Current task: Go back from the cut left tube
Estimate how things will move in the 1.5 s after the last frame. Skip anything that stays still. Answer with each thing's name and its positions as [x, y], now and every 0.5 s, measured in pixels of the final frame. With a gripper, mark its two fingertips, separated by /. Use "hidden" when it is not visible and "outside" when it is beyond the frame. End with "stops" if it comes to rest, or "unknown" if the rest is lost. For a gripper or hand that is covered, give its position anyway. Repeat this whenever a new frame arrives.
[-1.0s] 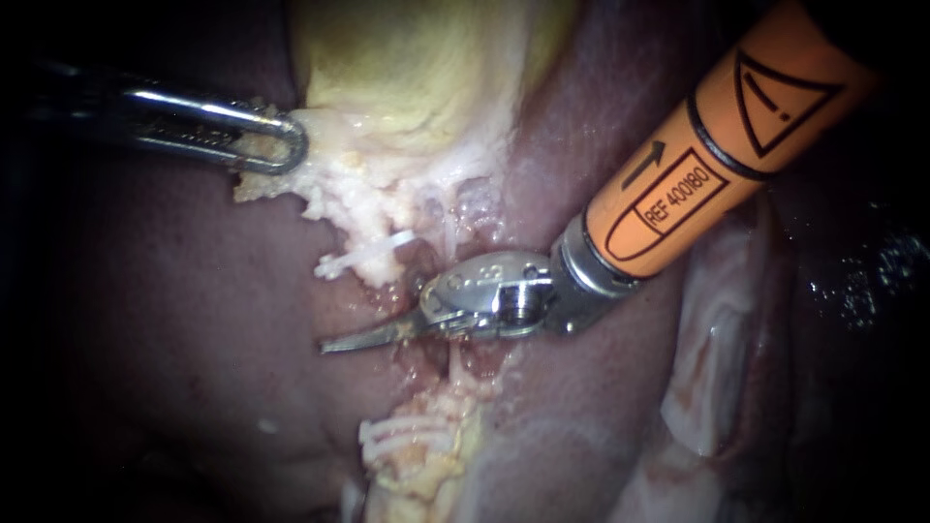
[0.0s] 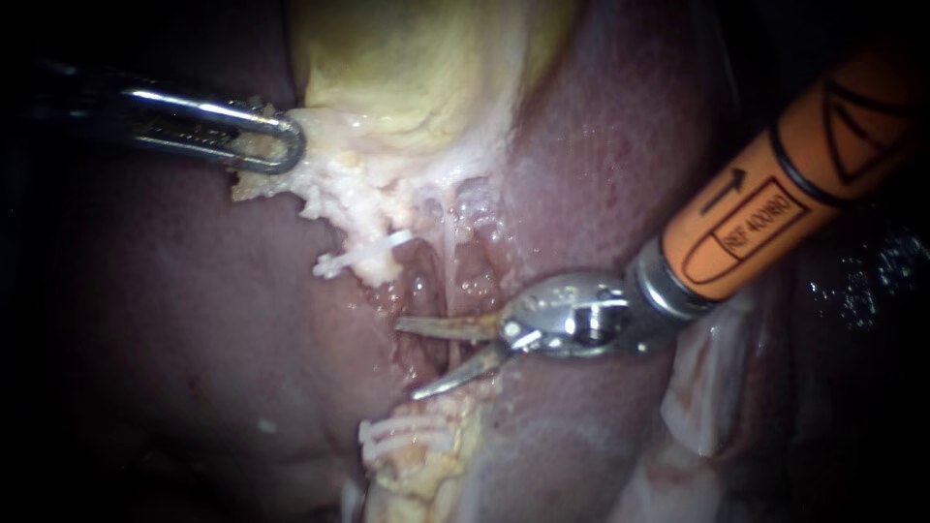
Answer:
left grasper: [302, 142]/[299, 153] [306, 141]/[303, 151] [317, 145]/[314, 156] [356, 176]/[351, 186]
right scissors gripper: [395, 323]/[413, 395] [495, 283]/[503, 362] [574, 251]/[575, 336] [573, 251]/[574, 336]

